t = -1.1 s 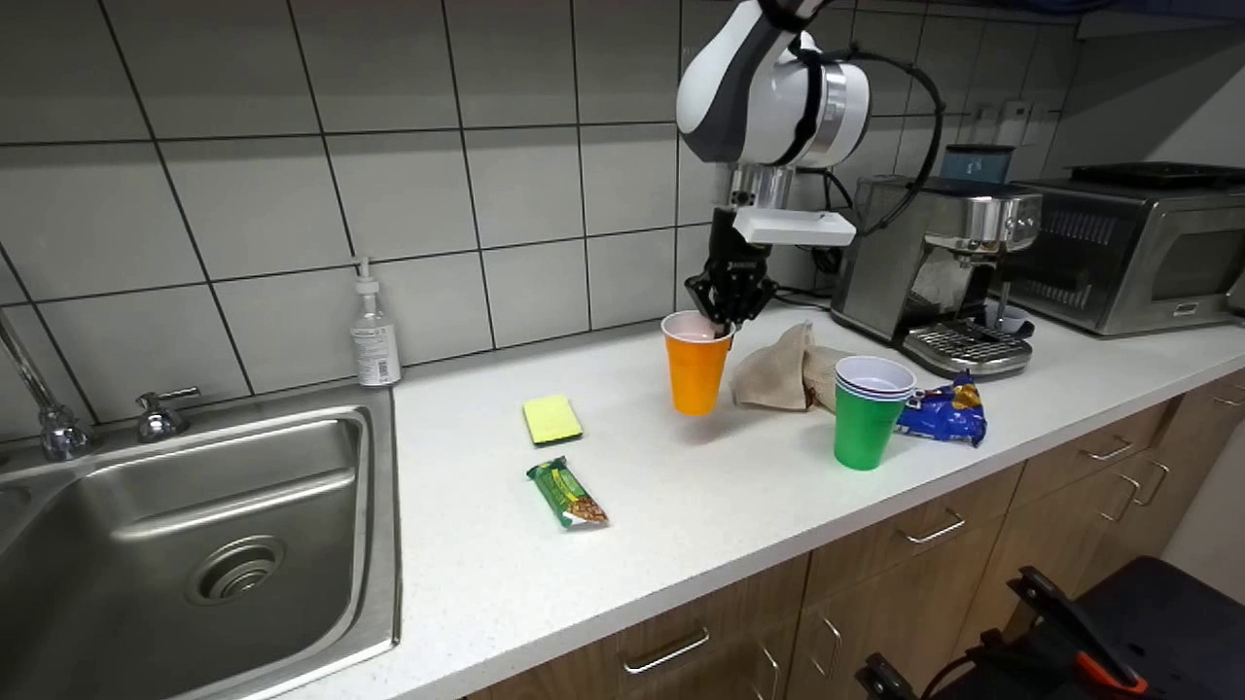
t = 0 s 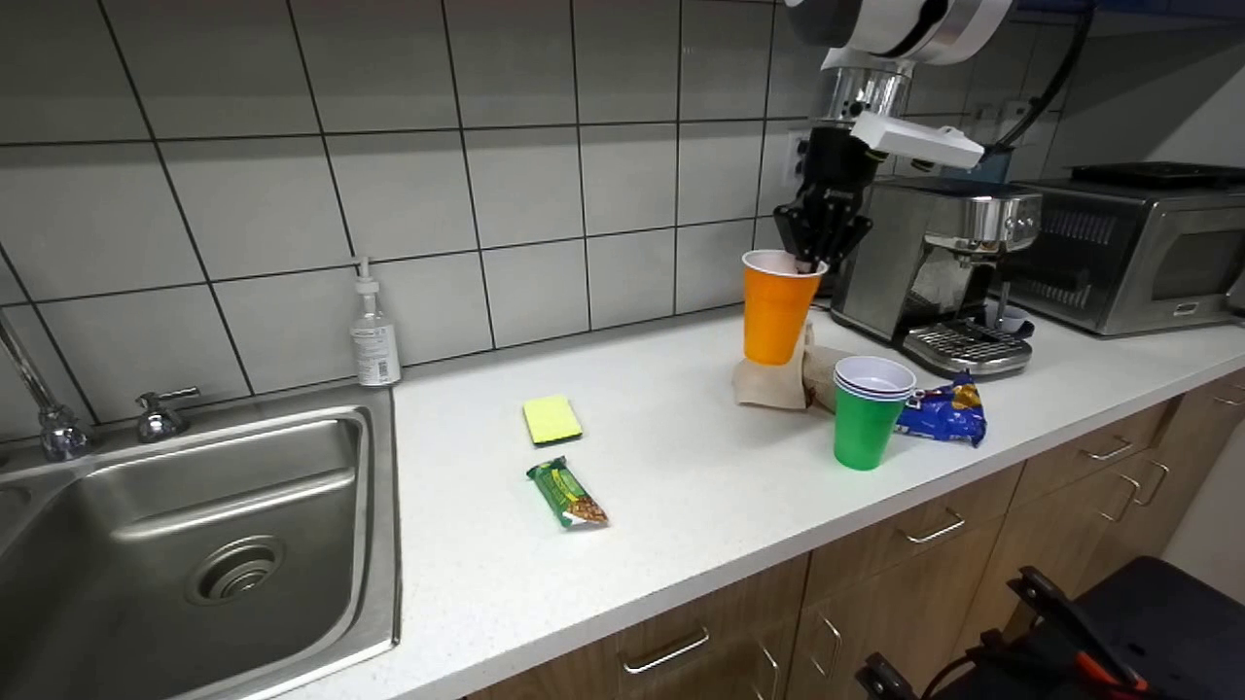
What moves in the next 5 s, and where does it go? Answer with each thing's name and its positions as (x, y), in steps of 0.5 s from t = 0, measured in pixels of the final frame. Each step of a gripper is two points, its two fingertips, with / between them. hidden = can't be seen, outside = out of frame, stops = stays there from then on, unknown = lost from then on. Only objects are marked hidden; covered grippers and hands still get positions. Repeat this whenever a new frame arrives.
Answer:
orange plastic cup: (778, 305) (823, 302) (865, 302) (889, 316) (901, 327) (902, 334) (897, 341) (884, 347) (870, 352) stops
gripper: (807, 294)/(806, 294) (858, 285)/(856, 285) (894, 288)/(893, 288) (922, 300)/(920, 300) (935, 310)/(933, 310) (935, 318)/(934, 318) (930, 323)/(928, 323) (918, 329)/(916, 329) (898, 334)/(896, 334) stops

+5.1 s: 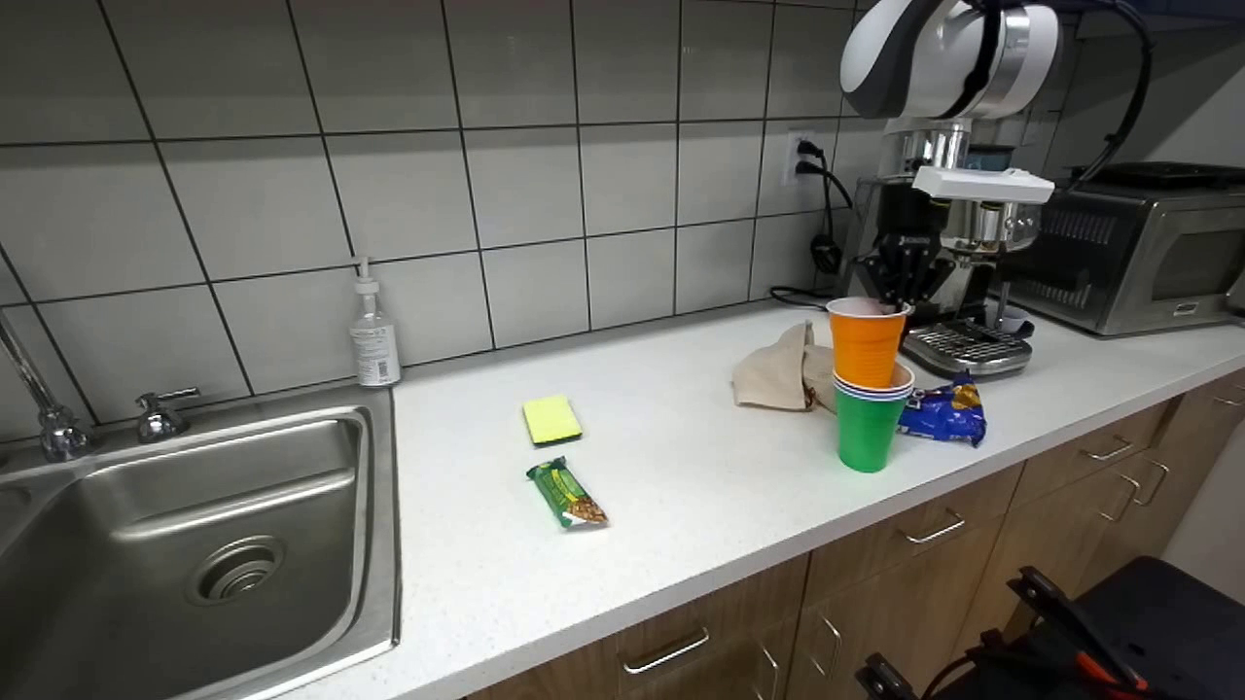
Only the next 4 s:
orange plastic cup: (866, 354) (873, 358) (876, 363) (876, 394) (877, 404) stops
gripper: (896, 335)/(894, 335) (906, 337)/(904, 338) (909, 340)/(907, 340) (916, 342)/(902, 342) (933, 335)/(886, 337) (932, 319)/(875, 321) (903, 292)/(849, 294) (867, 269)/(815, 273) (868, 270)/(815, 274)

